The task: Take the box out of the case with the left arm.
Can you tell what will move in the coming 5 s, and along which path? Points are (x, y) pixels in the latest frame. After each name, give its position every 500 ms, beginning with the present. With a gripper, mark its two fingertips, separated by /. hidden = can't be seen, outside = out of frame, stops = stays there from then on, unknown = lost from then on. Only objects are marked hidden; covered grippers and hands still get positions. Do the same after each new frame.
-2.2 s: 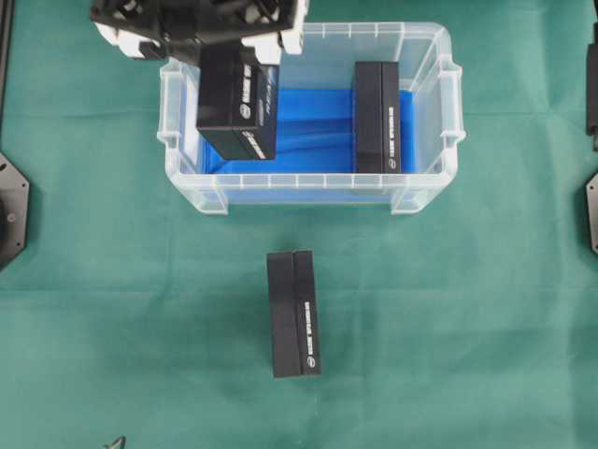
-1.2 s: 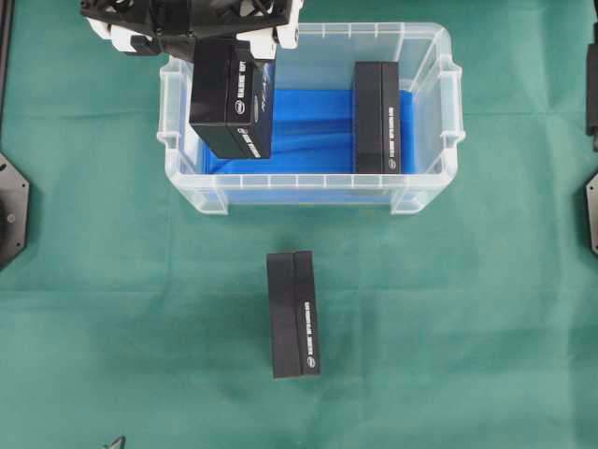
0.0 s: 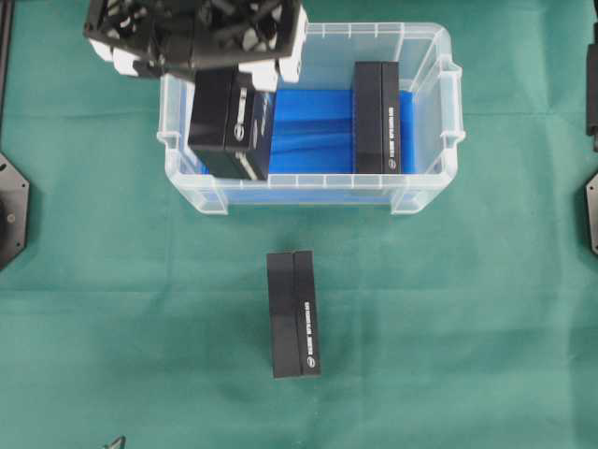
black RealSense box: (231, 112) (221, 182) (187, 264) (185, 319) (187, 319) (197, 313) (203, 312) (212, 316) (214, 318) stops
robot's left gripper: (202, 75)/(266, 83) (184, 153)/(248, 166) (145, 259)/(211, 268) (139, 325)/(206, 332) (144, 321)/(211, 327) (162, 314)/(222, 320) (169, 315)/(222, 318) (186, 322)/(235, 326) (186, 323)/(235, 327) (177, 325)/(244, 330) (187, 331)/(257, 336)

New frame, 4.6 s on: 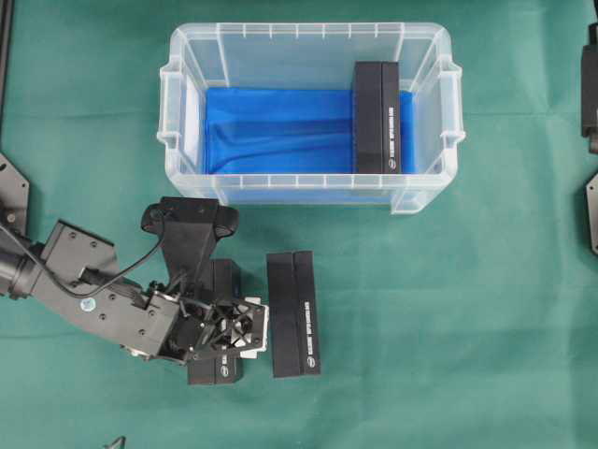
robot's left gripper: (178, 326)/(244, 331) (184, 330)/(255, 335) (149, 308)/(229, 313) (96, 292)/(175, 299) (25, 262)/(100, 268) (29, 232)/(104, 232) (35, 150)/(109, 150) (26, 98)/(99, 98) (31, 101)/(104, 100) (111, 87)/(186, 88) (244, 71)/(320, 74)

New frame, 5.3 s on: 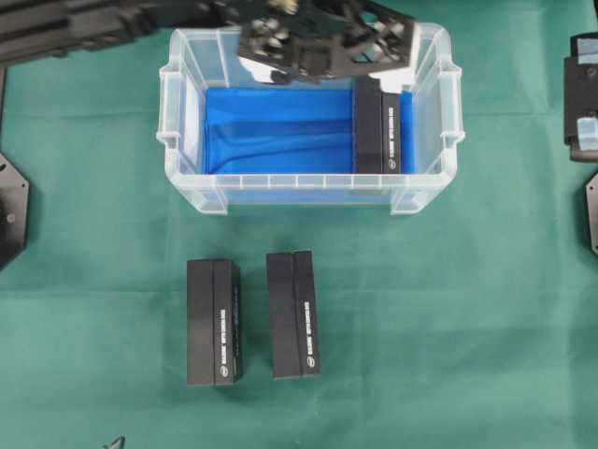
robot's left gripper: (315, 75)/(390, 81) (365, 97)/(437, 107) (354, 97)/(426, 108) (356, 96)/(427, 106) (356, 96)/(428, 106) (355, 99)/(425, 110) (350, 101)/(417, 110) (349, 97)/(415, 103) (346, 107)/(410, 111) (343, 114)/(405, 119) (359, 119)/(405, 121)

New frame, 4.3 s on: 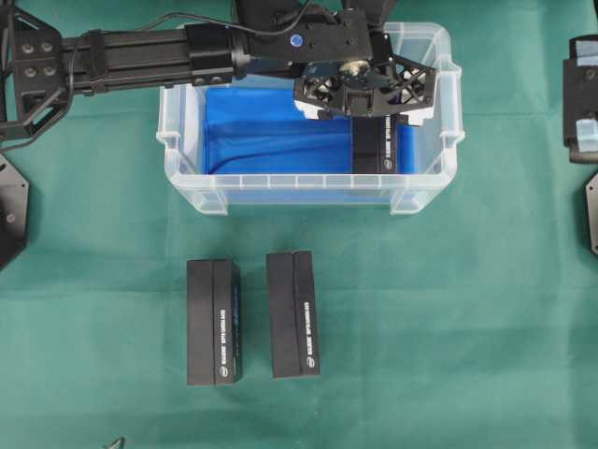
black RealSense box: (375, 119) (374, 120) (373, 121) (371, 119) (363, 108) (360, 97) (359, 89) (358, 88) (358, 87) (359, 98) (358, 145)
robot's left gripper: (345, 112)/(407, 116) (351, 117)/(398, 119) (361, 120)/(406, 122) (356, 122)/(403, 123) (351, 100)/(404, 101) (343, 72)/(407, 72) (332, 61)/(397, 61) (332, 60)/(396, 60) (332, 60)/(396, 59) (332, 59)/(396, 59) (333, 116)/(398, 114)

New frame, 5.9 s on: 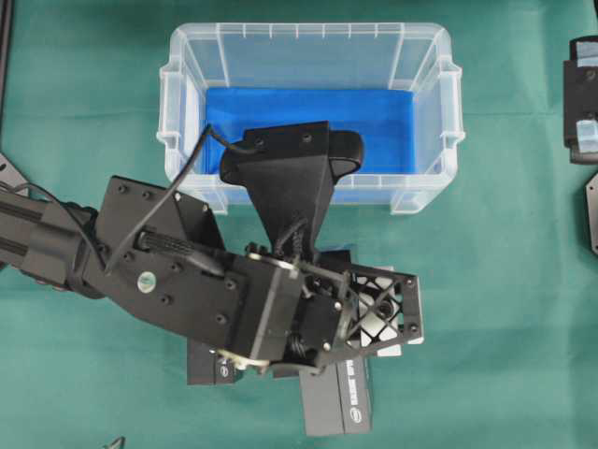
black RealSense box: (332, 341) (338, 336) (346, 331) (354, 327) (354, 328) (354, 329) (355, 325) stops
robot's left gripper: (295, 320)/(362, 318) (304, 314)/(369, 311) (321, 315)/(378, 312) (332, 316)/(384, 313) (330, 320)/(379, 316) (330, 320)/(379, 317) (324, 320)/(385, 316) (324, 317)/(389, 313) (332, 304)/(401, 298) (333, 285)/(412, 280) (273, 292)/(353, 294)

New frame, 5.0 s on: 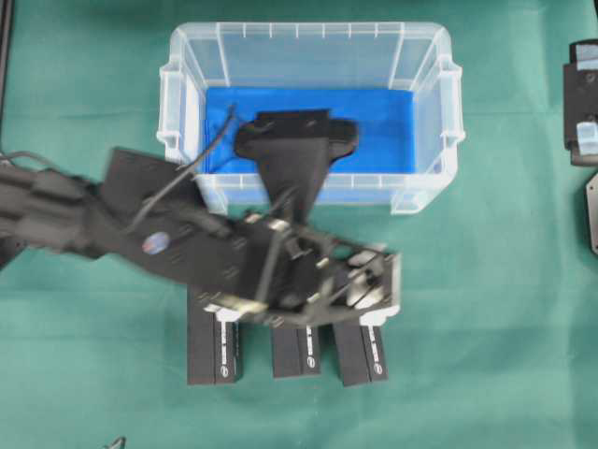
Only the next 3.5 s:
robot's left gripper: (278, 290)/(358, 293) (142, 286)/(220, 290) (53, 264)/(124, 270) (47, 233)/(117, 238) (30, 133)/(96, 135) (32, 94)/(98, 97) stops

